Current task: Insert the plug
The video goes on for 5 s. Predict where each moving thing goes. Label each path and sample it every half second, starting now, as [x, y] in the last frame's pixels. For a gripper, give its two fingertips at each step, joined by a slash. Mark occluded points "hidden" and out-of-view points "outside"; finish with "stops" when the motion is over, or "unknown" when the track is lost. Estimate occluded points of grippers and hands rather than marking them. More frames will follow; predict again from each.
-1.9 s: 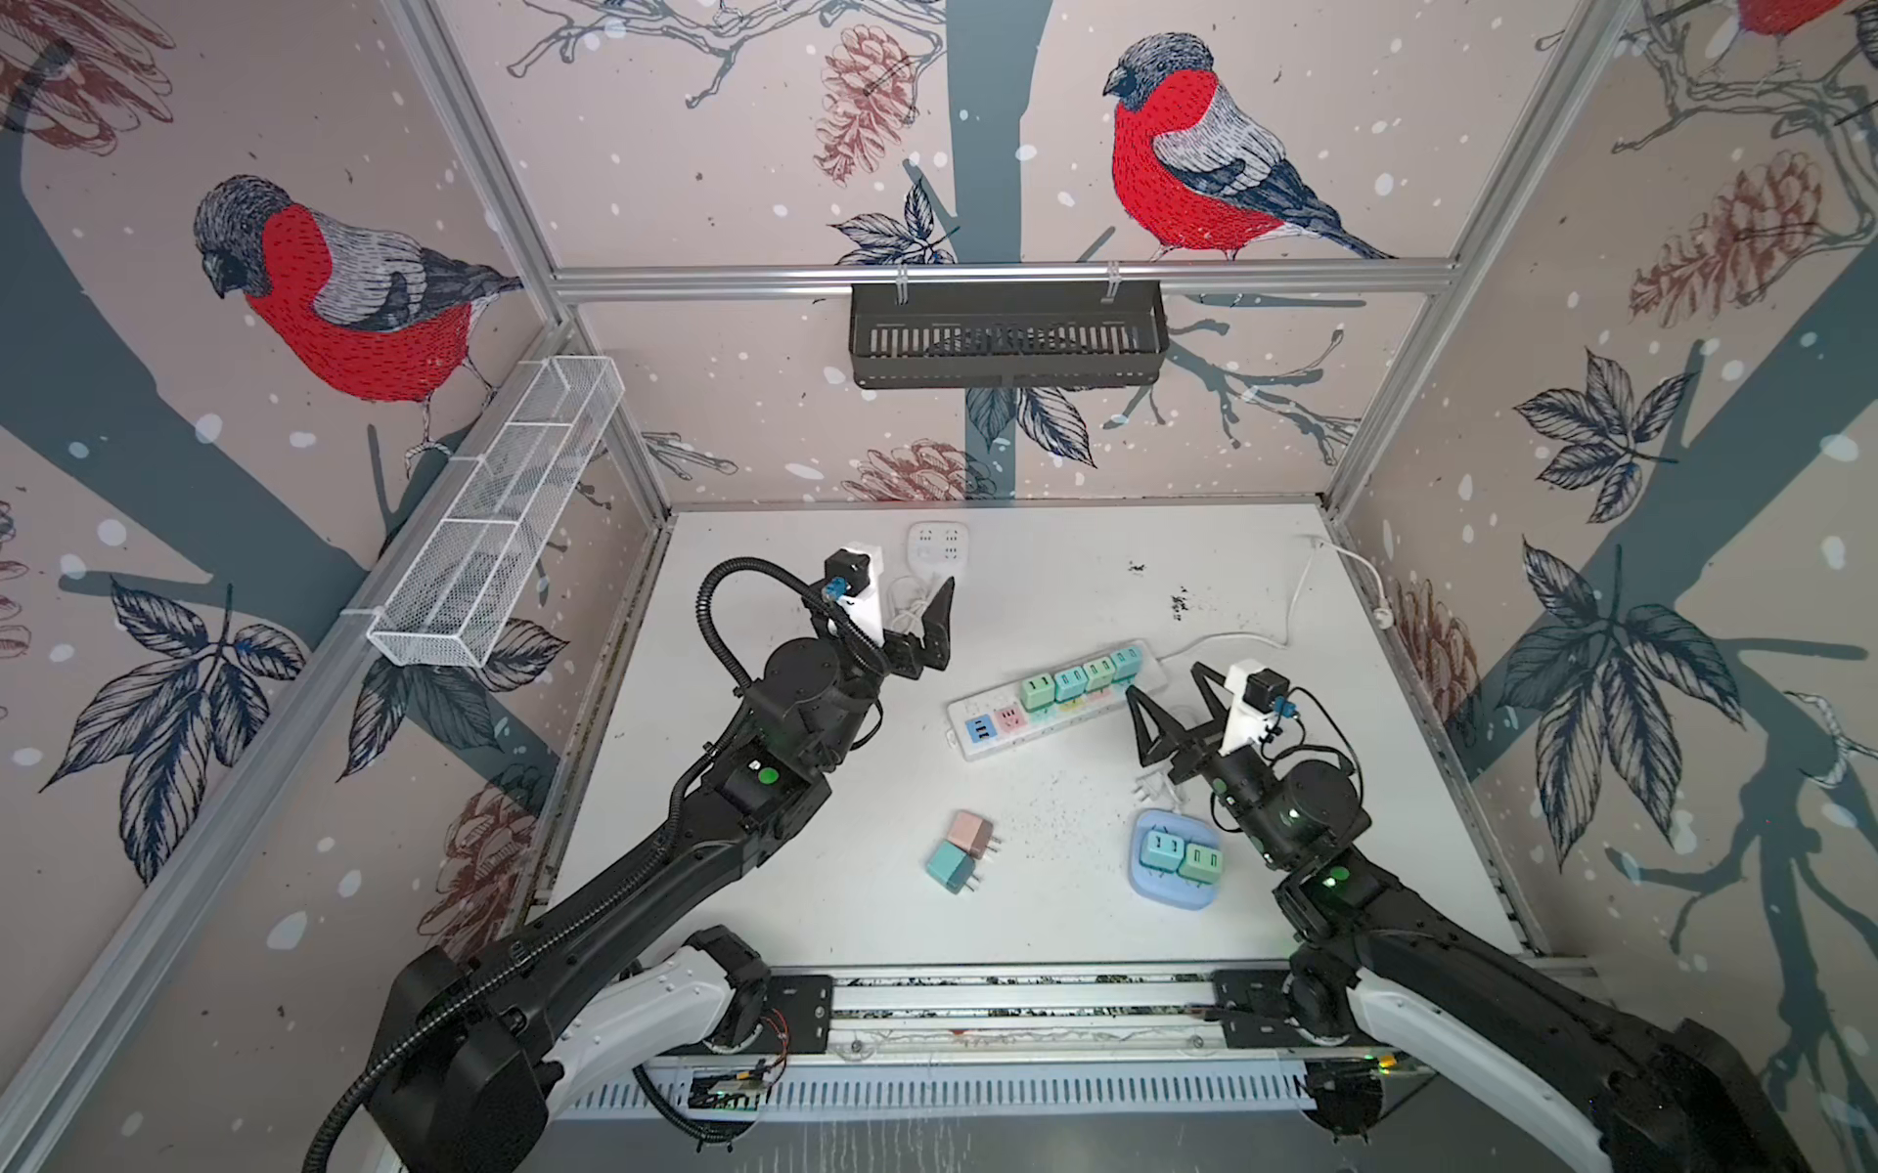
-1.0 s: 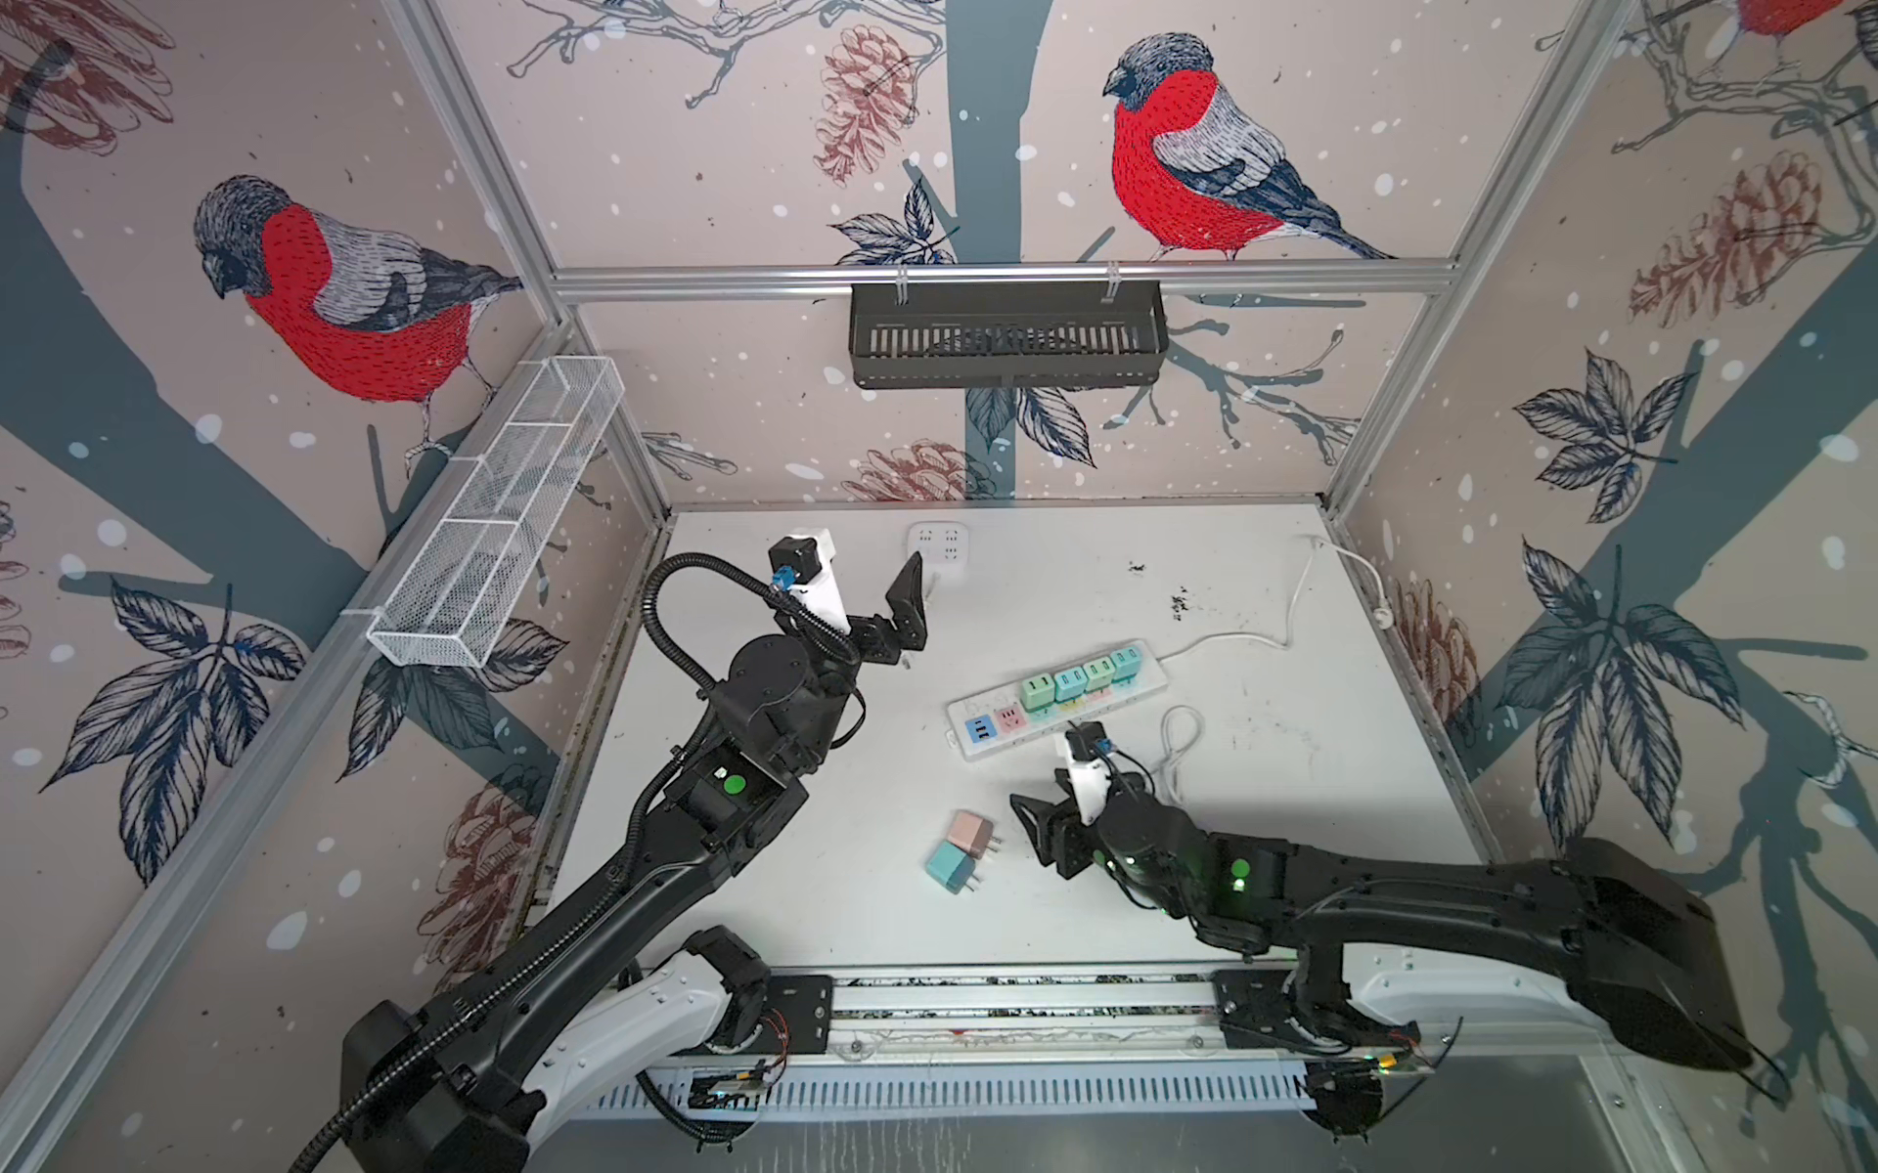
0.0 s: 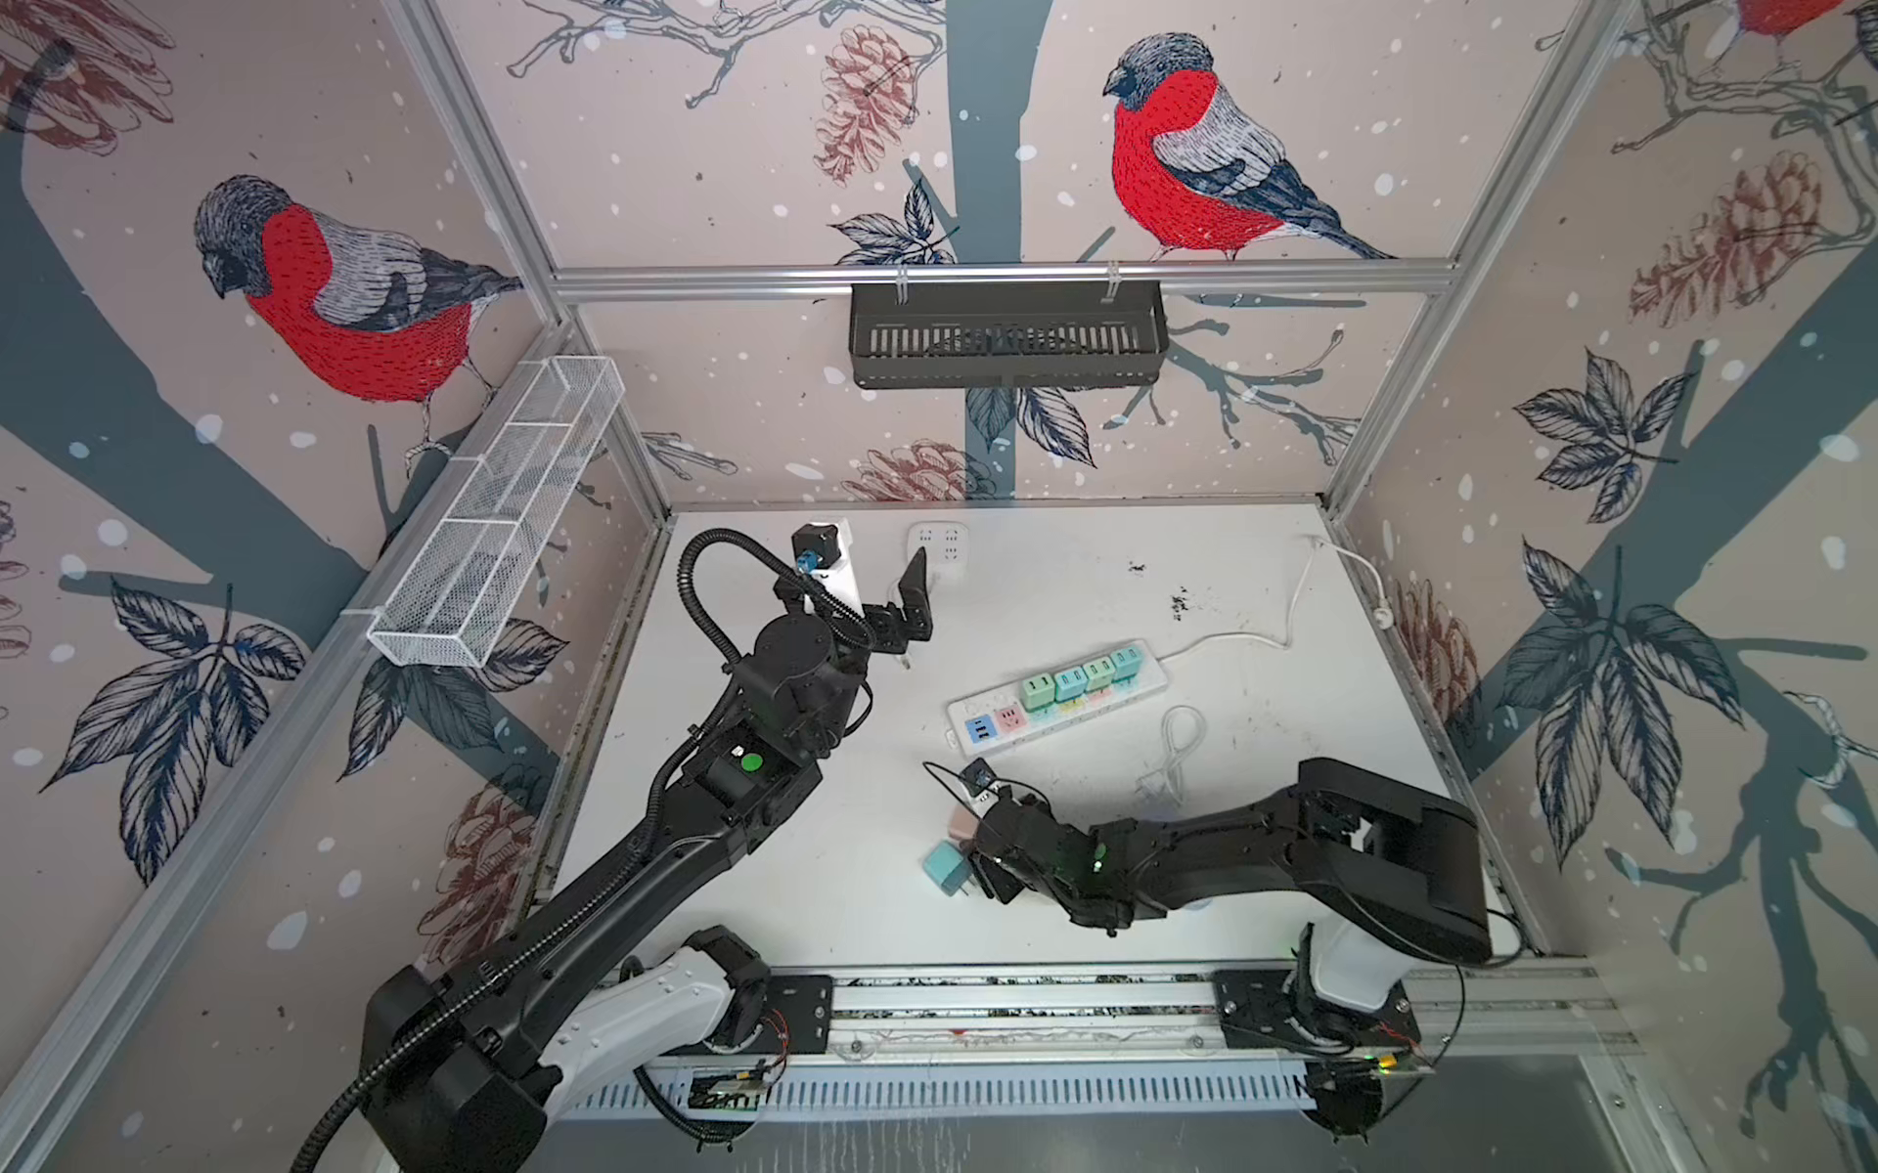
pink plug adapter: [968, 830] [974, 818] [1015, 783] [1111, 728] [1150, 705] [1126, 711] [1119, 701] [1118, 695] [1108, 693] [1098, 684] [1058, 670]
robot's left gripper: [834, 547]/[920, 551] [834, 545]/[920, 549] [845, 549]/[930, 558] [934, 566]/[1003, 605] [1028, 605]/[1073, 657] [1063, 628]/[1099, 687] [1080, 630]/[1111, 685] [1087, 651]/[1114, 717] [1097, 662]/[1117, 718] [1114, 681]/[1120, 697] [1076, 664]/[1087, 685]
robot's right gripper: [963, 848]/[1001, 815] [965, 829]/[990, 808] [995, 785]/[1023, 765] [1110, 715]/[1144, 703] [1124, 714]/[1158, 695] [1101, 715]/[1134, 691] [1089, 714]/[1121, 689] [1094, 700]/[1127, 674] [1084, 705]/[1116, 677] [1085, 697]/[1118, 671] [1094, 708]/[1172, 656]

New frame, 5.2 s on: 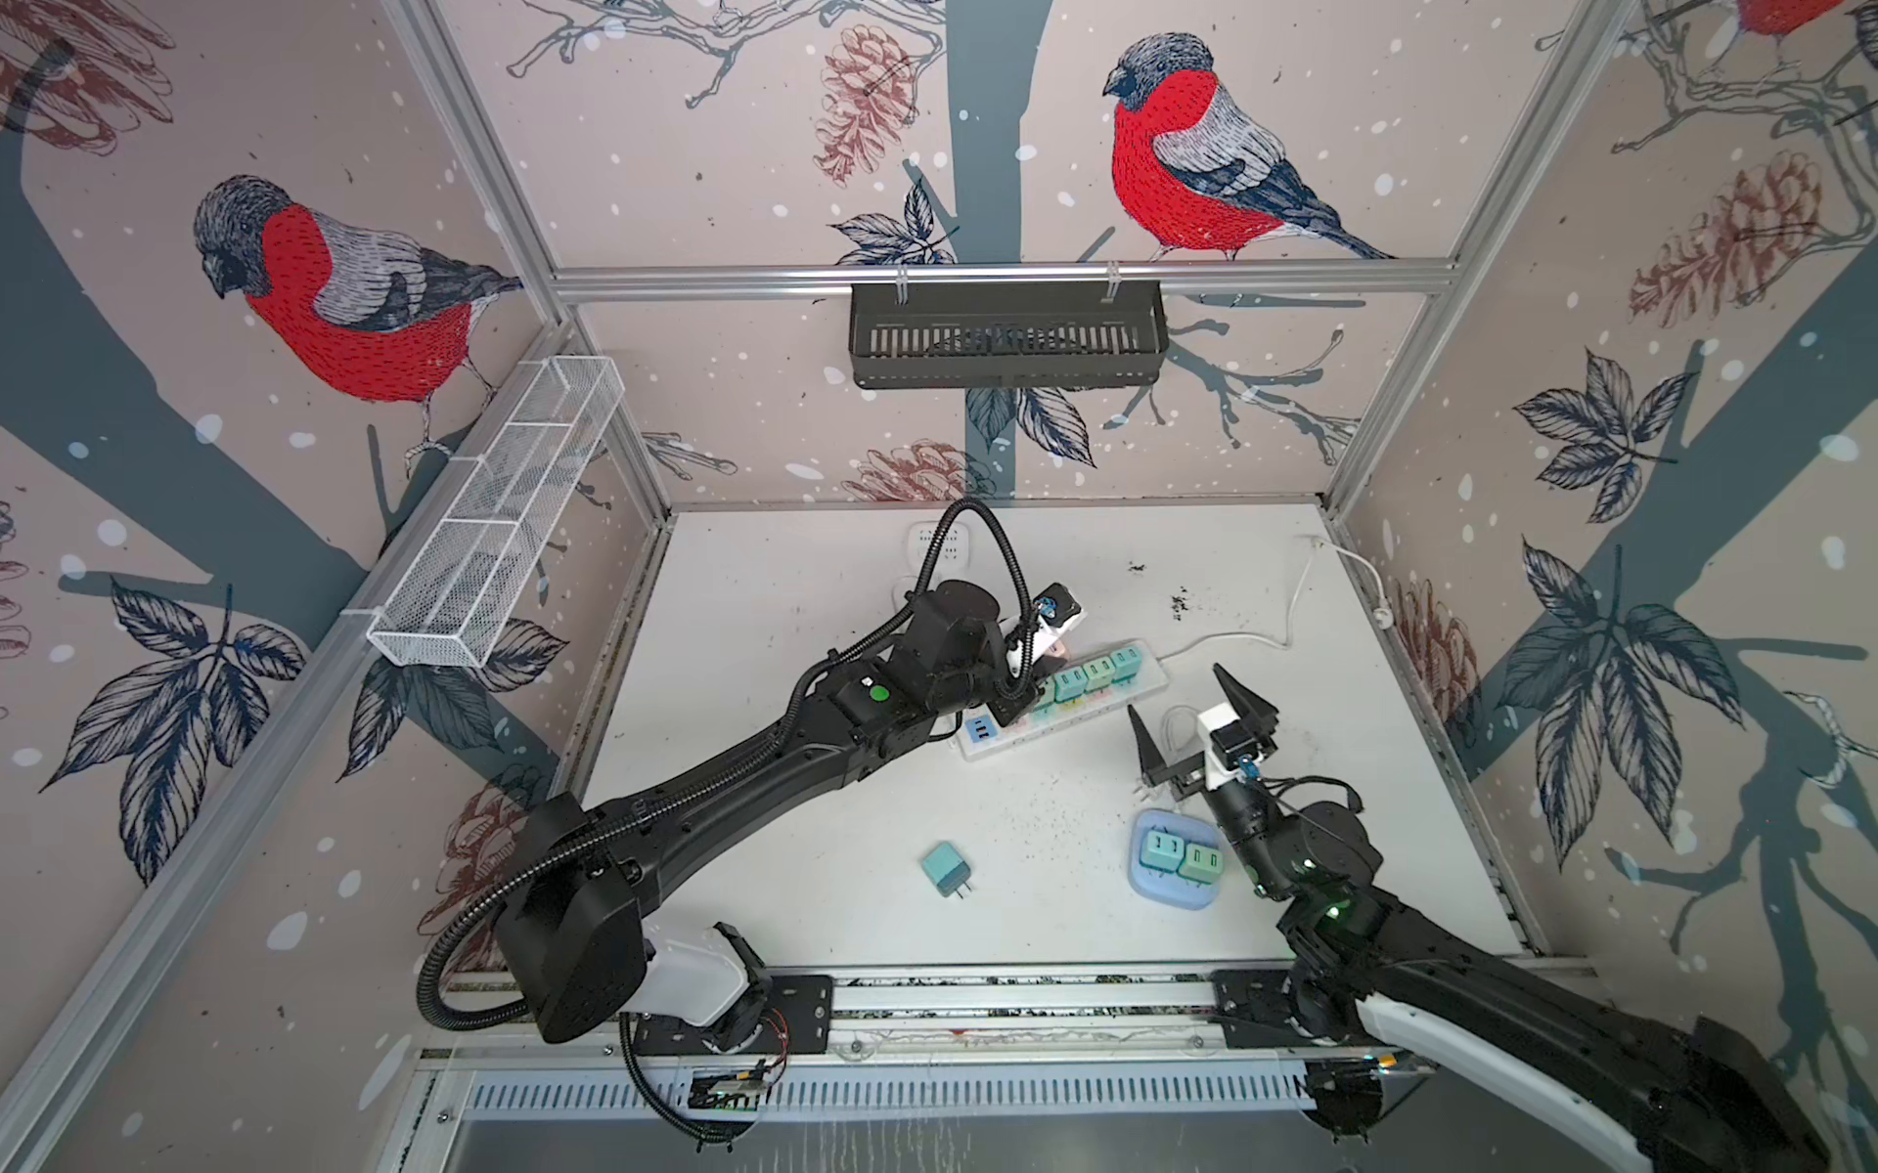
pink plug adapter: [1045, 666] hidden hidden hidden hidden [1006, 703] [1008, 699] [1016, 693] stops
robot's left gripper: [1050, 642]/[1063, 662] [1032, 652]/[1044, 671] [1007, 656]/[1018, 672] [1007, 662]/[1018, 678] [1011, 685]/[1021, 702] [1011, 696]/[1021, 712] [1011, 691]/[1020, 707] [1017, 690]/[1026, 706] [1016, 678]/[1036, 712] [972, 634]/[1020, 691] [911, 533]/[978, 545]
robot's right gripper: [1131, 706]/[1212, 668] [1259, 670]/[1333, 687] [1243, 680]/[1309, 703] [1226, 684]/[1293, 706] [1221, 680]/[1287, 702] [1222, 679]/[1288, 700] [1228, 684]/[1293, 704] [1227, 685]/[1293, 704] [1225, 686]/[1291, 706] [1220, 685]/[1286, 705] [1127, 668]/[1196, 664]

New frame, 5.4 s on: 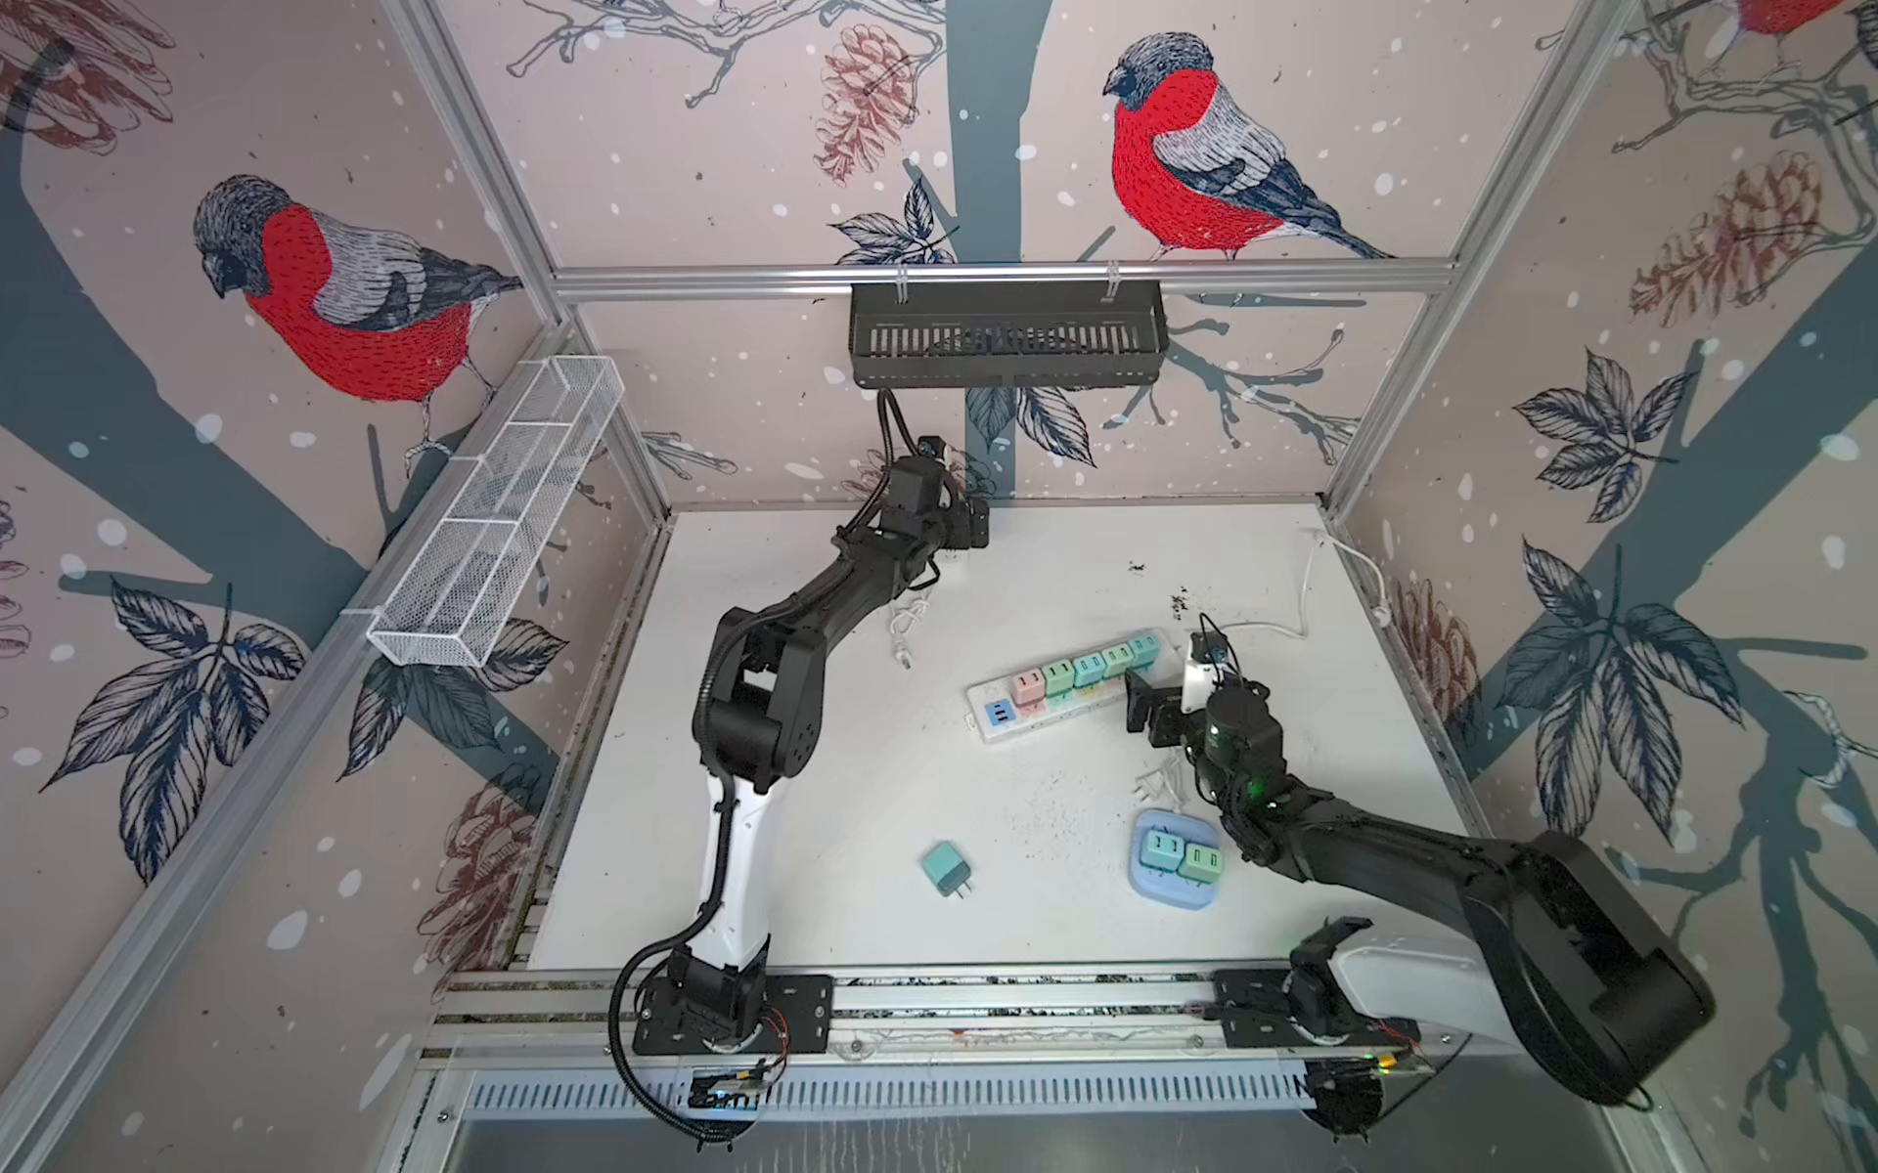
teal plug adapter: [945, 868] [945, 868] [945, 868] [945, 868] [944, 882] [943, 907] stops
white square socket block: [936, 551] [936, 551] [932, 574] [927, 602] [903, 696] [869, 823] [866, 839] [866, 839] [857, 835] [813, 830] [798, 830]
robot's left gripper: [928, 508]/[986, 509] [925, 495]/[982, 498] [919, 519]/[974, 526] [915, 542]/[960, 545] [895, 630]/[944, 631] [890, 683]/[942, 686] [840, 605]/[909, 596] [804, 613]/[876, 602] [791, 614]/[864, 603] [785, 614]/[859, 603] [760, 623]/[836, 606]
robot's right gripper: [1128, 673]/[1198, 667] [1128, 674]/[1199, 668] [1126, 671]/[1197, 665] [1126, 671]/[1197, 664] [1126, 673]/[1197, 666] [1131, 679]/[1202, 671] [1033, 756]/[1072, 728] [996, 885]/[1020, 862] [989, 877]/[1007, 863] [921, 785]/[938, 775] [867, 749]/[910, 726]

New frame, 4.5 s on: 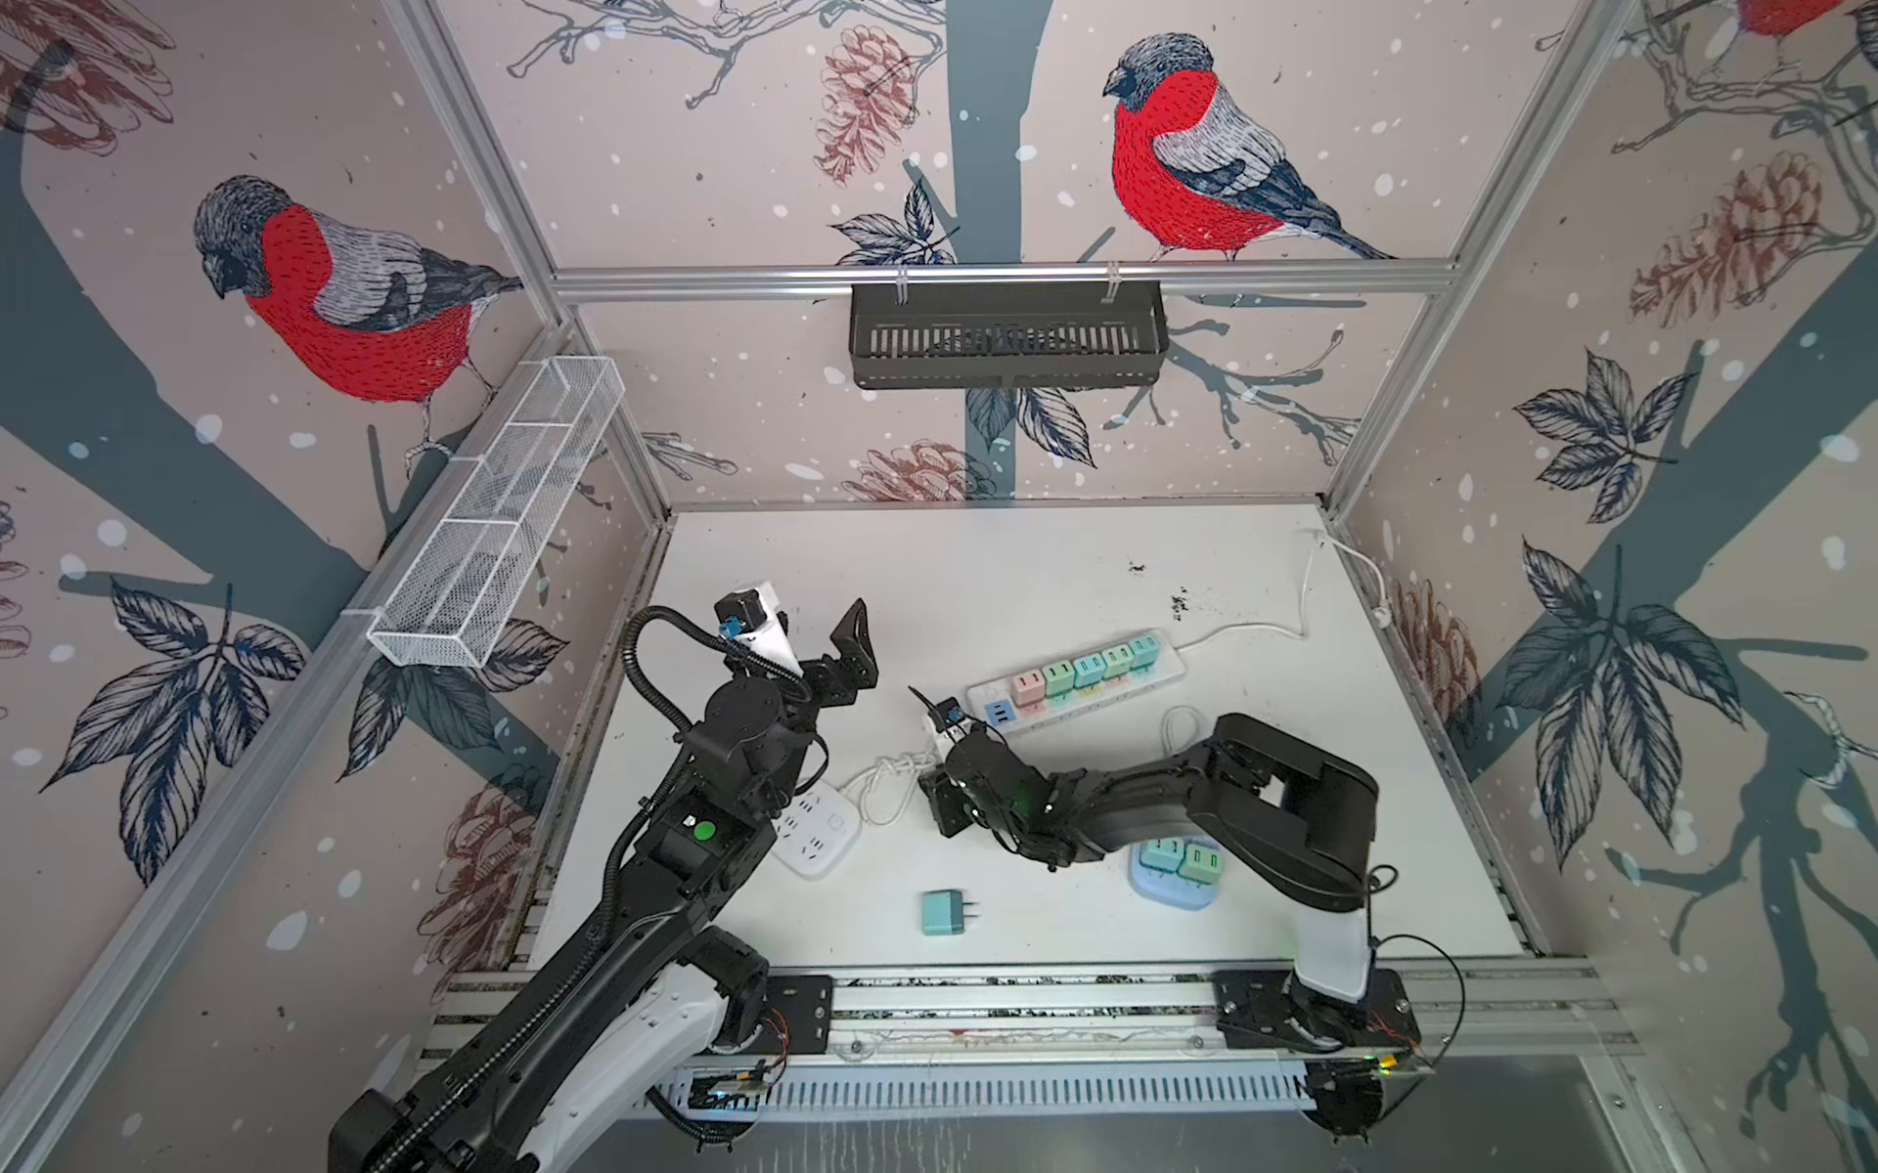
teal plug adapter: [945, 912] [945, 912] [945, 912] [945, 912] [945, 912] [945, 912] [945, 912] [945, 912] [931, 931] [937, 917] [1007, 792]
white square socket block: [813, 830] [798, 830] [792, 830] [795, 830] [858, 836] [954, 836] [992, 835] stops
robot's left gripper: [785, 614]/[860, 603] [760, 623]/[836, 606] [686, 675]/[749, 640] [664, 695]/[720, 656] [664, 697]/[719, 658] [669, 695]/[726, 655] [682, 686]/[742, 650] [706, 667]/[772, 636] [706, 666]/[772, 636] [712, 663]/[778, 634] [738, 650]/[804, 633]
robot's right gripper: [921, 785]/[938, 775] [867, 749]/[910, 726] [801, 781]/[849, 744] [742, 797]/[789, 756] [809, 834]/[844, 792] [896, 799]/[932, 764] [905, 840]/[945, 789] [922, 939]/[949, 879] [919, 966]/[937, 915] [928, 939]/[942, 907] [976, 809]/[999, 781]

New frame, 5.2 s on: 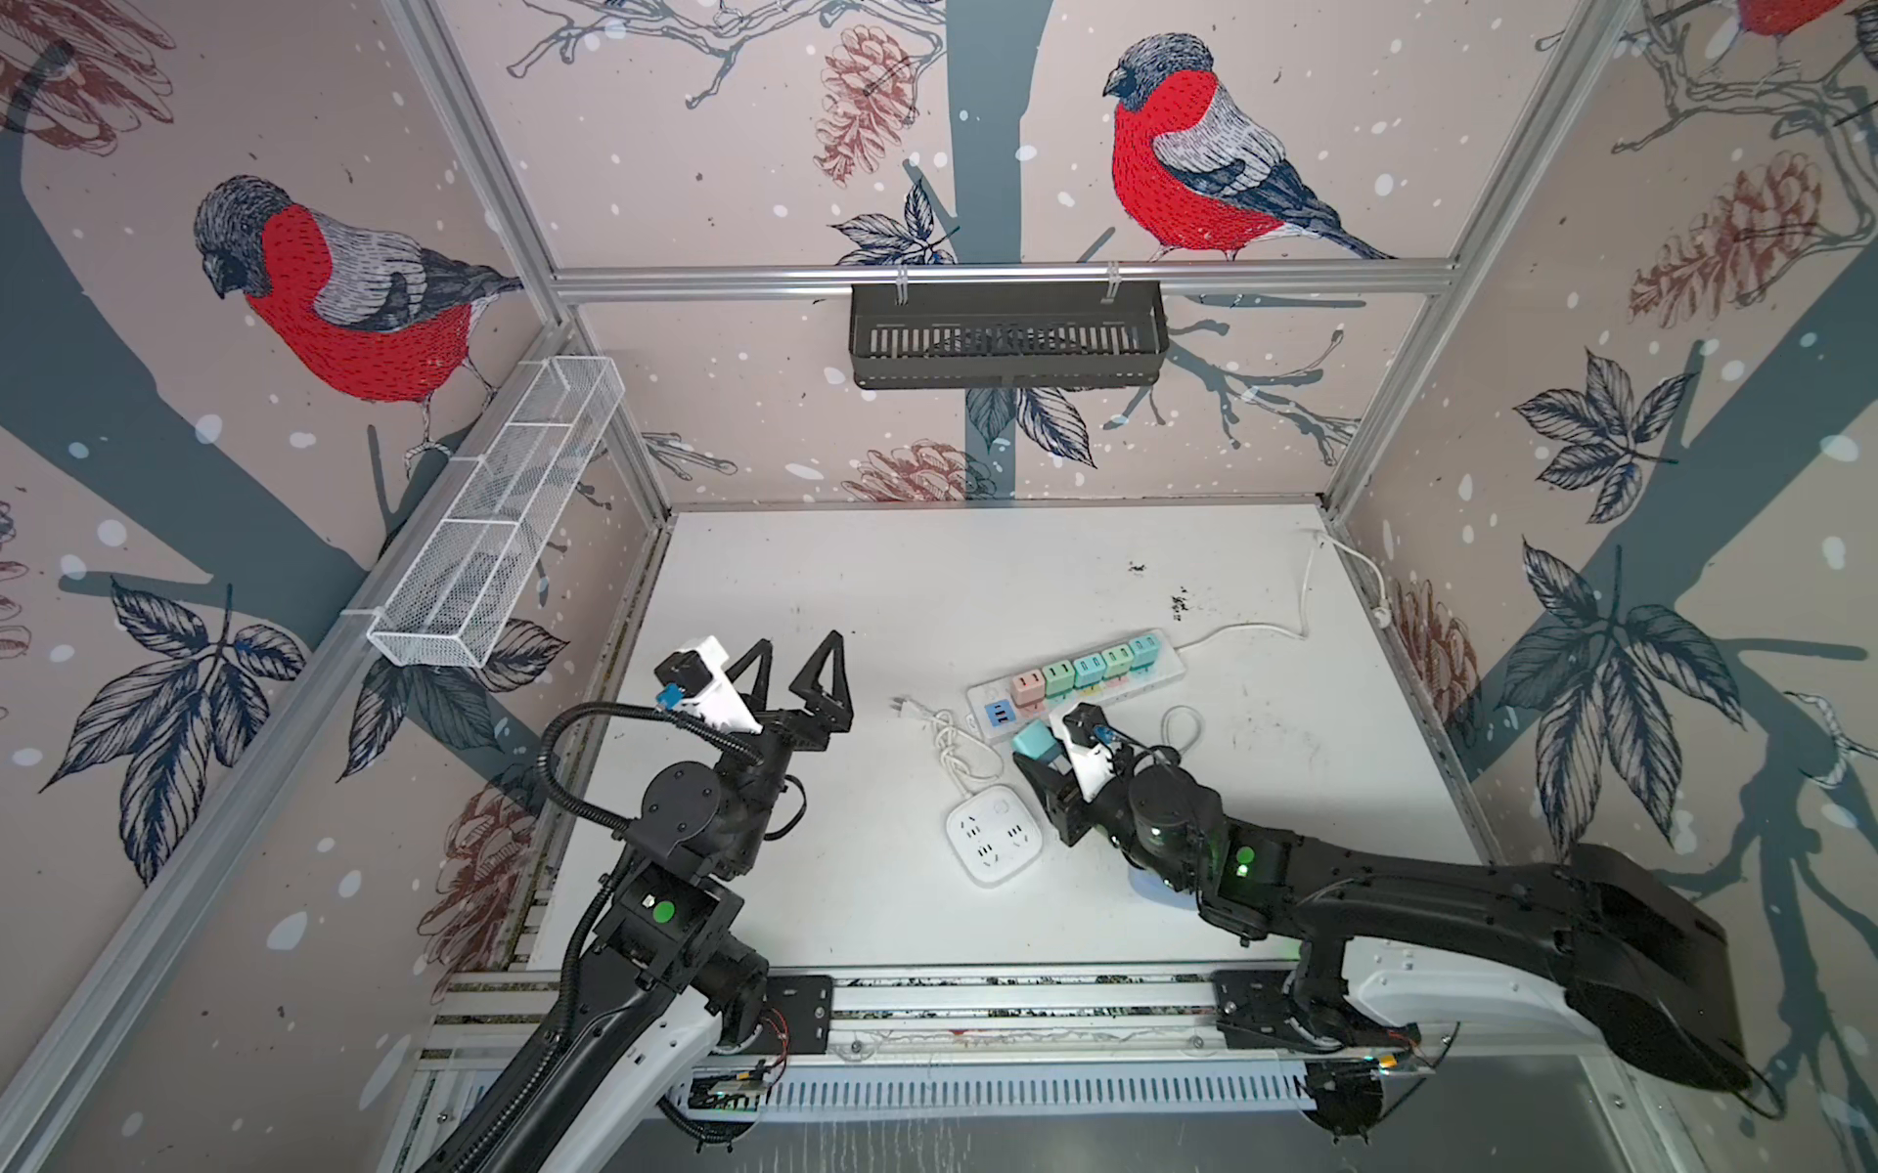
teal plug adapter: [1036, 742] [1126, 699] [1122, 711] [1112, 719] [1110, 721] [1108, 723] [1093, 712] [1043, 697] [998, 718] hidden hidden
robot's left gripper: [770, 641]/[838, 634] [910, 618]/[967, 642] [1027, 653]/[1077, 700] [1058, 681]/[1098, 732] [1090, 708]/[1112, 741] [1102, 720]/[1125, 755] [1105, 729]/[1118, 749] [1027, 691]/[1046, 708] [991, 726]/[1010, 742] [1016, 741]/[1035, 756] [1025, 776]/[1041, 793]
robot's right gripper: [1015, 757]/[1041, 734] [1102, 706]/[1133, 685] [1103, 718]/[1133, 692] [1090, 734]/[1117, 705] [1079, 751]/[1104, 720] [1083, 745]/[1109, 715] [1083, 747]/[1114, 711] [1103, 757]/[1175, 697] [1201, 675]/[1280, 669] [1223, 667]/[1295, 674] [1224, 665]/[1291, 673]

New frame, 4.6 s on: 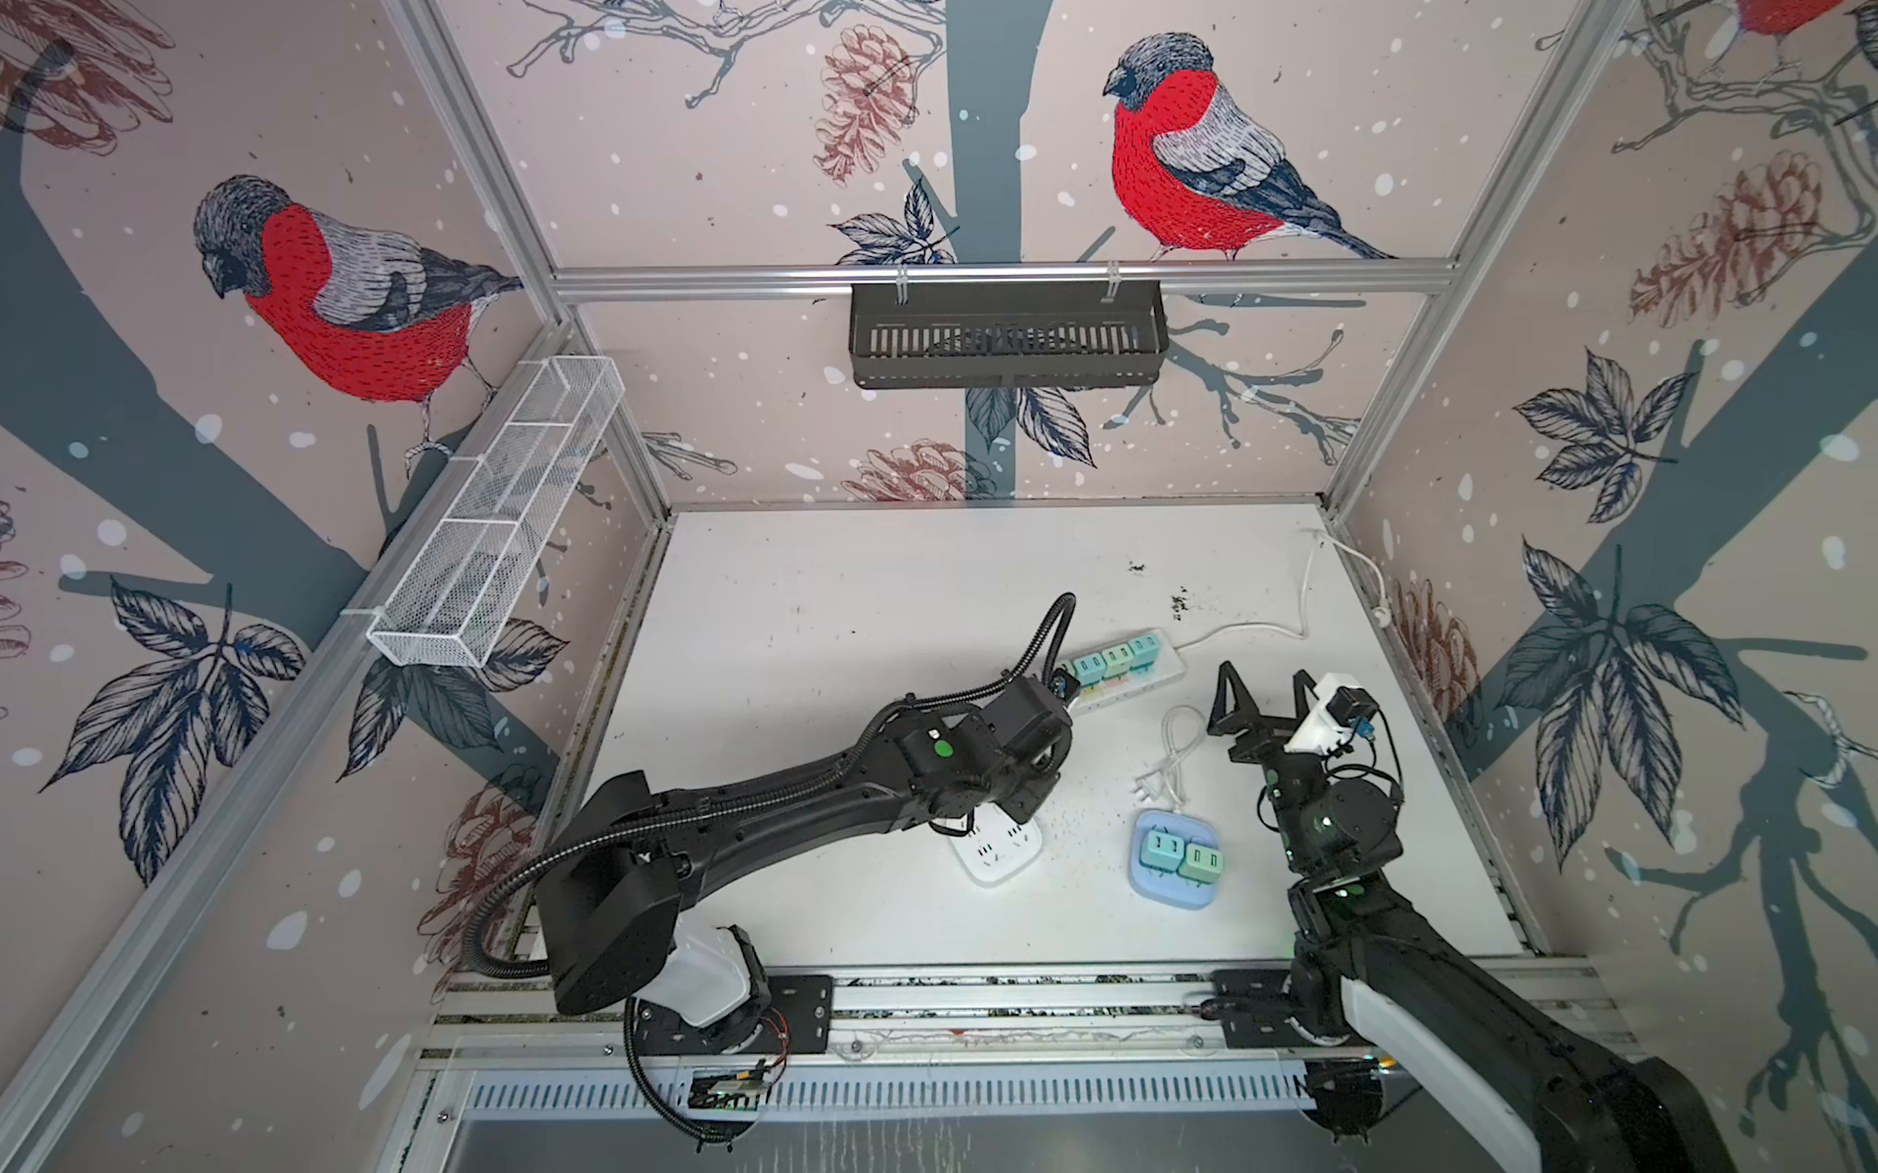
robot's left gripper: [1022, 755]/[1040, 770] [1025, 778]/[1041, 796] [1013, 807]/[1029, 825] [1010, 813]/[1026, 831] [1008, 815]/[1024, 832] [1007, 818]/[1022, 836] [1006, 818]/[1022, 836] [1006, 816]/[1023, 832] [977, 789]/[1033, 841] [893, 693]/[971, 723] [703, 682]/[785, 657]
robot's right gripper: [1226, 665]/[1296, 673] [1223, 666]/[1290, 674] [1221, 666]/[1287, 673] [1221, 666]/[1287, 673] [1220, 666]/[1287, 673] [1219, 667]/[1286, 674] [1219, 667]/[1285, 674] [1218, 667]/[1285, 674] [1218, 667]/[1285, 674] [1234, 651]/[1300, 668] [1315, 628]/[1370, 662]

